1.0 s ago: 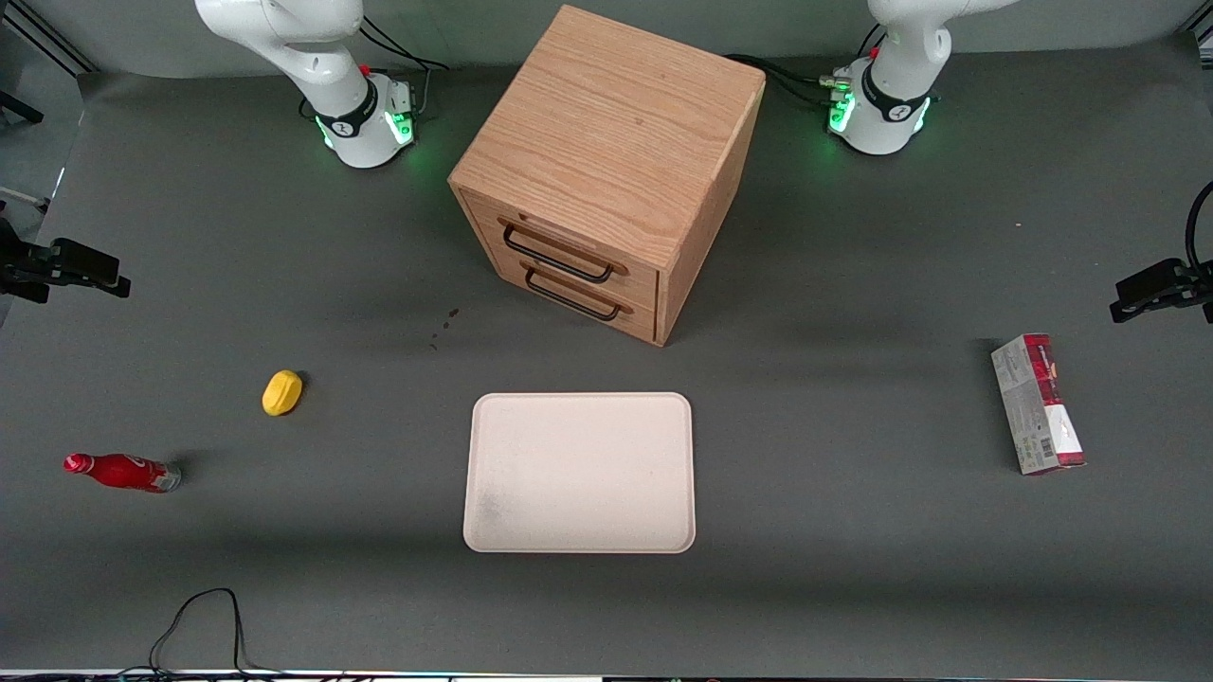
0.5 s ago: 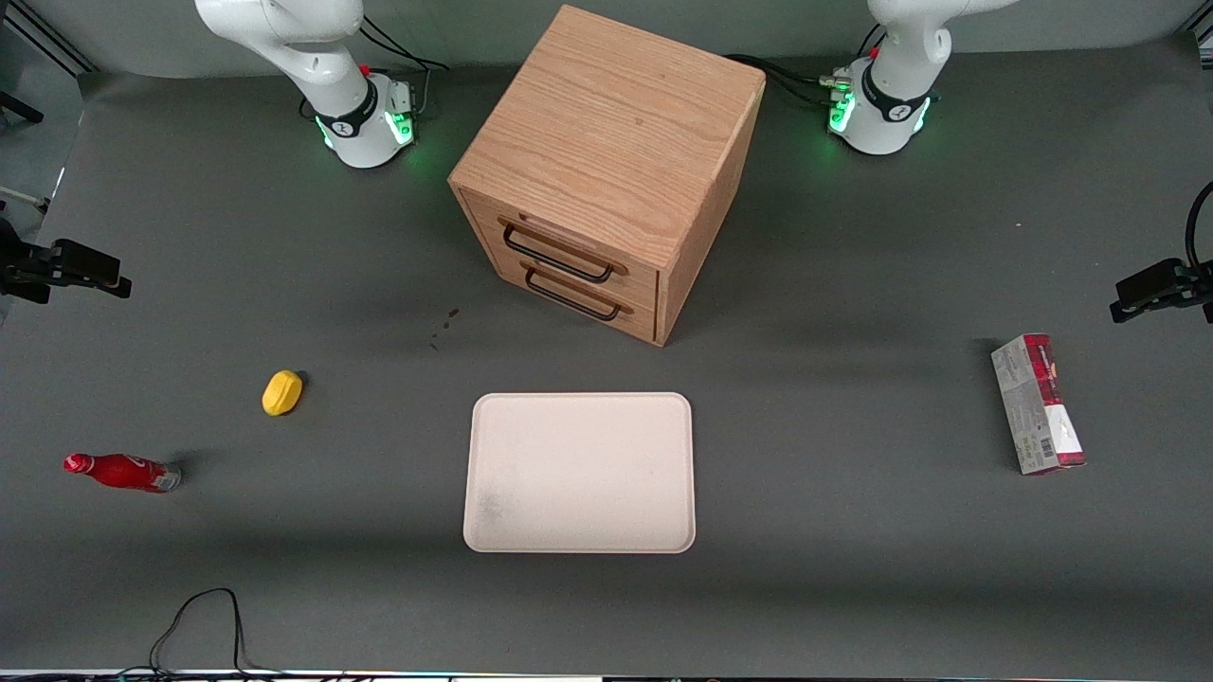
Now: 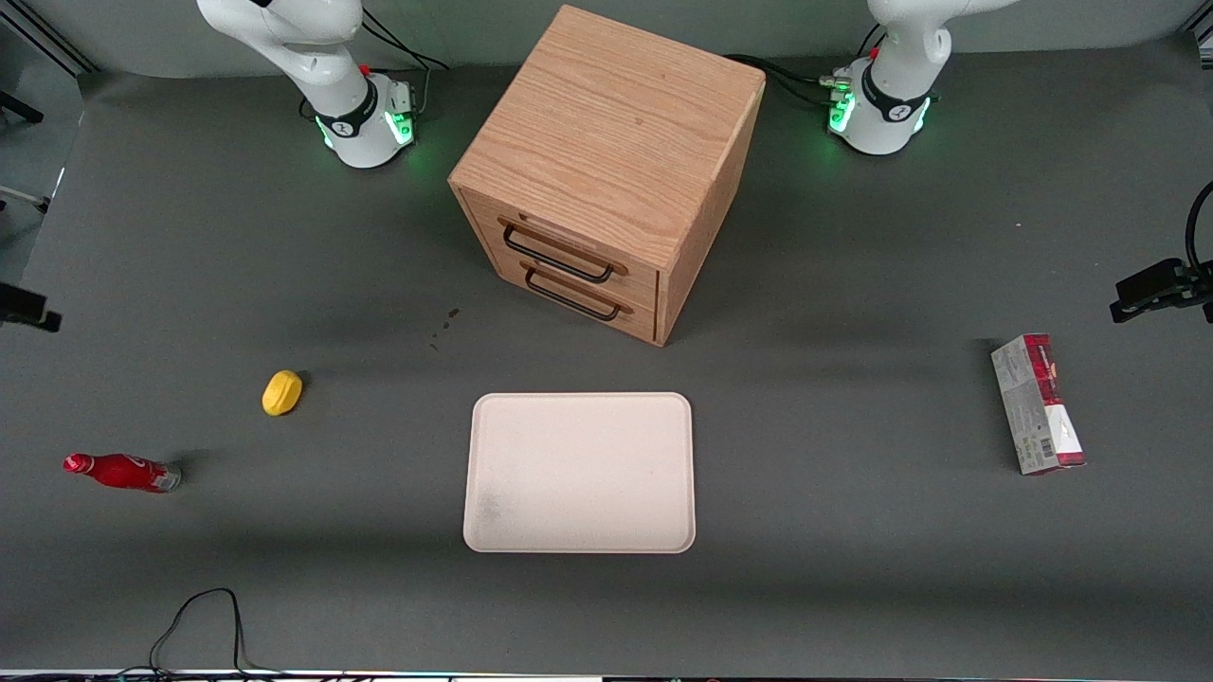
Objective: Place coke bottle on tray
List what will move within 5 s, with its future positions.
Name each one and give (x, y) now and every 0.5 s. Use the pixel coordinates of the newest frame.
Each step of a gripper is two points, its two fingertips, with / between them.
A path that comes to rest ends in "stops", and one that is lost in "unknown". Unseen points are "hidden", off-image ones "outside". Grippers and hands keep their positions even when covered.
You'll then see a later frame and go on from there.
red coke bottle: (125, 472) (125, 472) (125, 472) (125, 472) (125, 472) (125, 472) (125, 472) (125, 472) (83, 459) (43, 411) (78, 383)
gripper: outside/(61, 324) outside outside/(4, 412) outside/(59, 440) (41, 453)/(97, 448) (61, 464)/(116, 459) (74, 466)/(115, 461) (86, 466)/(105, 463) (36, 455)/(57, 450) outside outside

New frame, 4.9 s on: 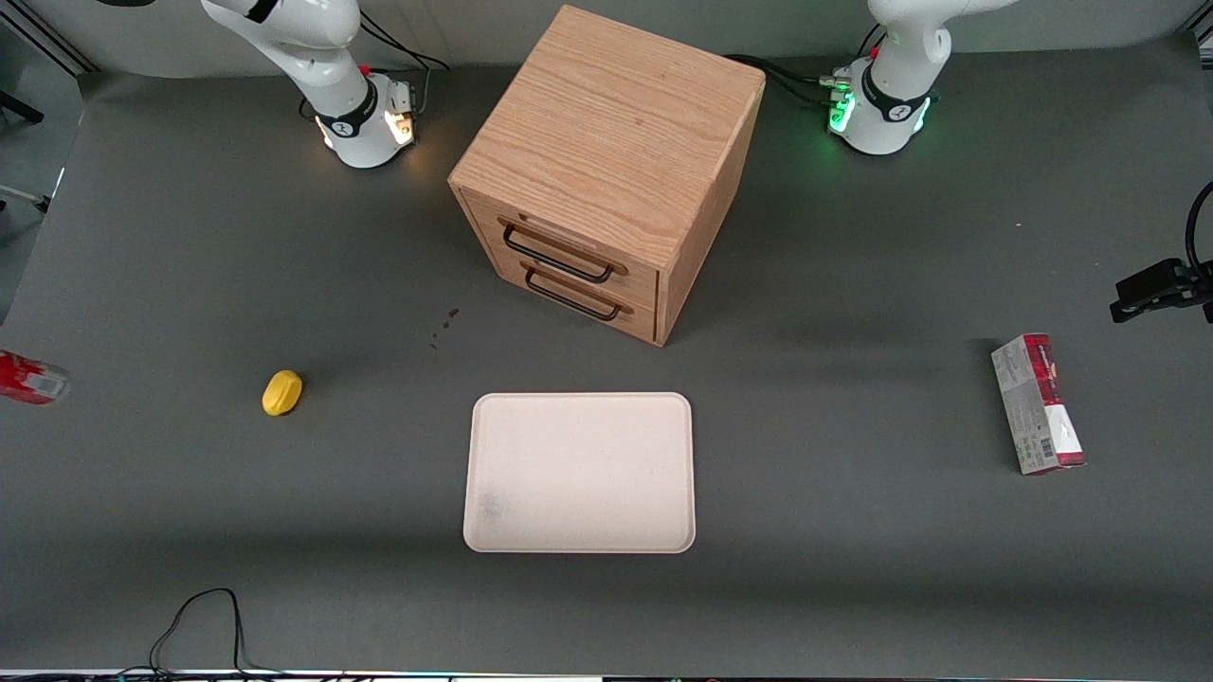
red coke bottle: (15, 375) (225, 400) (366, 412) (450, 433) (469, 479) (474, 493) stops
gripper: outside (156, 402)/(183, 394) (378, 376)/(404, 371) (418, 421)/(442, 418) (443, 475)/(464, 473) (452, 488)/(472, 486) (442, 491)/(480, 486) (360, 420)/(429, 416) (226, 333)/(301, 331) (107, 314)/(179, 307) (72, 311)/(143, 306)

